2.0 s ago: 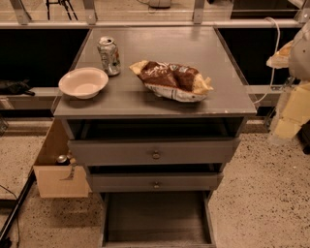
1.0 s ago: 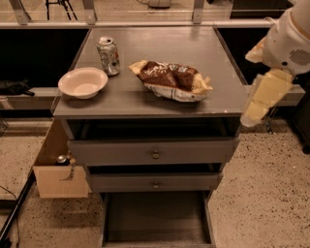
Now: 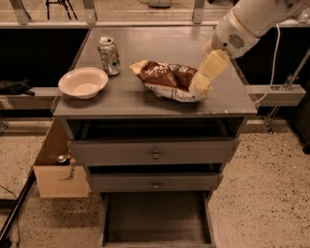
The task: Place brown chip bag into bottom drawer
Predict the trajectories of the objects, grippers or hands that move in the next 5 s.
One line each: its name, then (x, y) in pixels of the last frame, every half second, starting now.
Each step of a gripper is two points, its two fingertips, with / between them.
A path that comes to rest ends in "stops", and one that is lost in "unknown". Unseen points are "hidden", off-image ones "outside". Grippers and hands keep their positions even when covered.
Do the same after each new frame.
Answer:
brown chip bag: (172, 81) (172, 81) (171, 82) (169, 83) (166, 84) (166, 86) (171, 85) (194, 91) (217, 97) (229, 116) (223, 164)
robot gripper: (194, 92)/(203, 50) (181, 105)/(194, 65) (180, 105)/(193, 67) (181, 98)/(190, 73) (182, 91)/(186, 78) (184, 86)/(187, 80) (191, 82)/(193, 77) (217, 79)/(218, 73) (243, 76)/(243, 70) (260, 90)/(259, 82) (257, 137)/(254, 128)

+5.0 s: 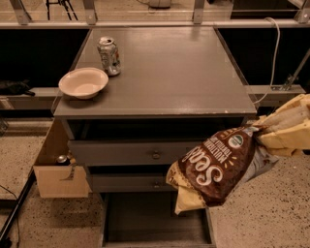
brown chip bag: (223, 164) (210, 159) (180, 150) (178, 147) (177, 143) (172, 149) (164, 174) (160, 191) (159, 193) (153, 198) (154, 204)
robot gripper: (257, 137)/(254, 128) (240, 133)/(237, 125) (203, 131)/(203, 125) (202, 130)/(202, 124) (200, 129)/(201, 123) (196, 138)/(197, 132) (185, 167)/(186, 162) (179, 183)/(180, 179) (175, 186)/(176, 181) (168, 190)/(169, 186) (167, 197)/(168, 193)

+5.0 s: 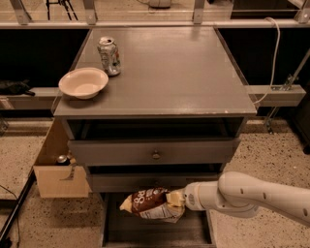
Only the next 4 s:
brown chip bag: (154, 204) (160, 208) (160, 207) (155, 211) (153, 217) (153, 219) stops
robot gripper: (167, 197)/(168, 193) (172, 202)/(173, 198) (170, 201)/(171, 198) (165, 205)/(166, 201) (161, 210)/(162, 206) (163, 214)/(164, 210) (167, 217)/(168, 211) (167, 219)/(168, 210) (167, 220)/(168, 210)

